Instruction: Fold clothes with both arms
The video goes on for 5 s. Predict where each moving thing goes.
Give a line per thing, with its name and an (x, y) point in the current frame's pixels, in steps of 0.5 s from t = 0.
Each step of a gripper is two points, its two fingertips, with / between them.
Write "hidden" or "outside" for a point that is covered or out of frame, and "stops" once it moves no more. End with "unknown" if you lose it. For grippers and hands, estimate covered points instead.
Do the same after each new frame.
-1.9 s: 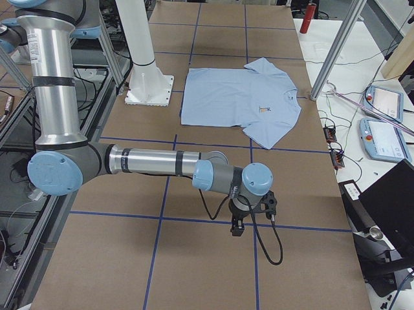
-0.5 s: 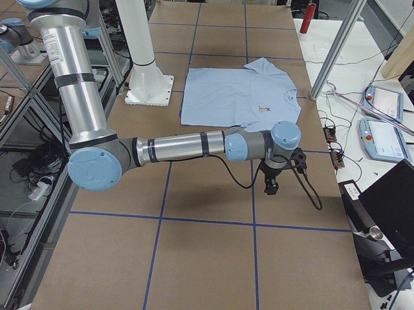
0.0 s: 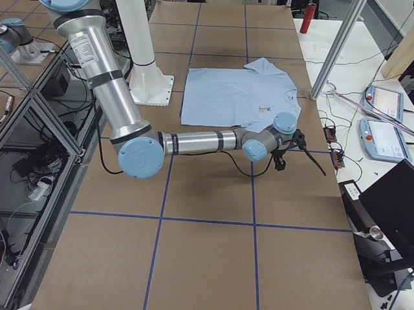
robot's left gripper: outside/(259, 3) outside/(262, 3) outside/(262, 3) outside/(262, 3) outside/(263, 3) outside/(264, 2) outside/(264, 2) outside/(264, 2) outside/(265, 1) outside/(268, 4) (270, 22)/(269, 28)
robot's right gripper: (270, 150)/(277, 167) (266, 140)/(272, 155) (263, 138)/(268, 152) (265, 140)/(270, 152) (266, 145)/(268, 152) (268, 145)/(268, 145) (268, 125)/(268, 125) (270, 108)/(270, 108) (276, 103)/(277, 105) (274, 97)/(278, 106) (271, 92)/(273, 103)

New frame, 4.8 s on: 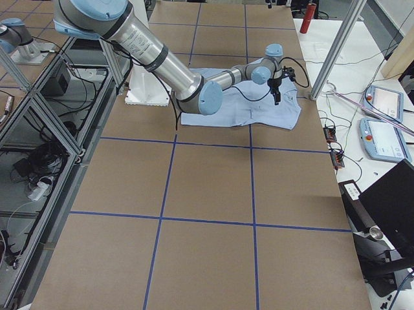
robot's left gripper: (273, 8)/(270, 13) (267, 36)/(268, 42) (264, 52)/(265, 58) (261, 56)/(262, 62) (261, 58)/(262, 63) (263, 60)/(263, 63) (266, 62)/(266, 62) (270, 71)/(270, 71) (270, 81)/(270, 82) (270, 78)/(272, 84) (259, 72)/(260, 79)
robot's right gripper: (272, 93)/(275, 103) (269, 96)/(269, 107) (264, 99)/(263, 111) (263, 100)/(262, 112) (263, 100)/(262, 113) (263, 100)/(262, 113) (262, 102)/(262, 115) (262, 103)/(261, 115) (262, 104)/(261, 116) (261, 103)/(260, 115) (247, 105)/(246, 118)

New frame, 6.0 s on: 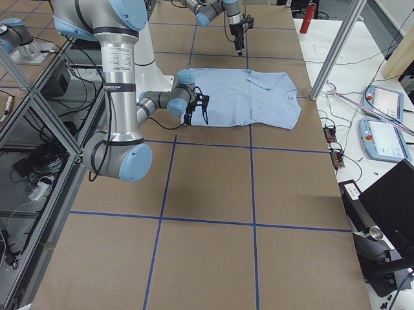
robot's left gripper: (243, 50)/(240, 56) (242, 49)/(240, 56) (242, 49)/(240, 55) (242, 49)/(240, 55) (241, 50)/(239, 56) (224, 53)/(225, 59) (203, 60)/(204, 67) (195, 64)/(196, 71) stops
robot's right gripper: (194, 111)/(191, 124) (188, 116)/(184, 128) (186, 118)/(183, 129) (184, 122)/(183, 126) (183, 122)/(183, 122) (185, 119)/(185, 119) (187, 113)/(187, 114) (188, 111)/(188, 112) stops

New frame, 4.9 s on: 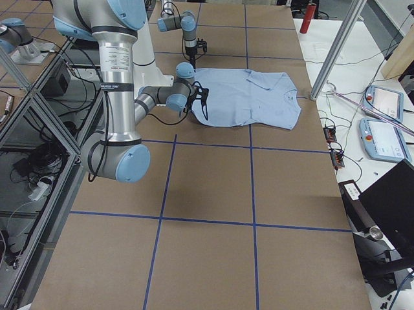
light blue T-shirt: (243, 98) (243, 98) (240, 97) (236, 96) (232, 95) (231, 95) (230, 95) (235, 95) (239, 95) (242, 95) (245, 96)
robot's left gripper: (193, 67)/(194, 73) (193, 68)/(193, 73) (192, 71)/(192, 71) (191, 66)/(191, 66) (181, 59)/(181, 59) (171, 53)/(171, 53) (182, 52)/(182, 52) (214, 48)/(214, 49) (236, 51)/(236, 52) (250, 58)/(250, 58) (252, 60)/(252, 61)
robot's right gripper: (190, 111)/(190, 111) (191, 111)/(191, 111) (192, 111)/(192, 111) (192, 111)/(192, 112) (183, 110)/(183, 110) (169, 105)/(169, 105) (189, 104)/(189, 105) (226, 105)/(226, 105) (255, 105)/(255, 105) (272, 105)/(272, 106) (278, 109)/(277, 109)

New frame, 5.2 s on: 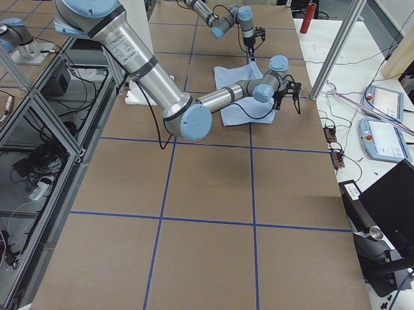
light blue T-shirt: (246, 96) (246, 96) (246, 96) (246, 96) (246, 96) (246, 96) (246, 96) (246, 96) (246, 96) (241, 99) (232, 104)
robot's right gripper: (278, 109)/(278, 109) (276, 108)/(276, 108) (276, 108)/(275, 108) (275, 108)/(275, 108) (274, 108)/(273, 112) (270, 102)/(267, 115) (246, 107)/(243, 120) (230, 112)/(227, 124) (228, 117)/(225, 128) (226, 123)/(226, 125) (220, 123)/(220, 123)

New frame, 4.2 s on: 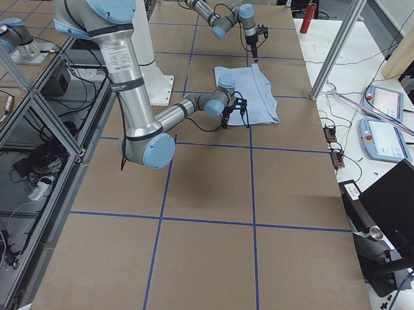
light blue T-shirt: (246, 96) (237, 101) (229, 106) (217, 111) (203, 116) (202, 116) (202, 116) (202, 116) (202, 116) (204, 114) (205, 112)
robot's left gripper: (255, 55)/(256, 62) (255, 55)/(256, 62) (255, 55)/(256, 62) (253, 57)/(253, 64) (251, 57)/(252, 64) (233, 64)/(235, 70) (207, 74)/(212, 79) (203, 77)/(208, 82) (202, 79)/(206, 83) (204, 82)/(204, 82) (214, 78)/(214, 78)
robot's right gripper: (227, 119)/(225, 128) (226, 124)/(226, 124) (207, 123)/(207, 123) (167, 122)/(167, 123) (160, 117)/(158, 124) (185, 106)/(181, 120) (205, 106)/(201, 121) (210, 107)/(205, 121) stops

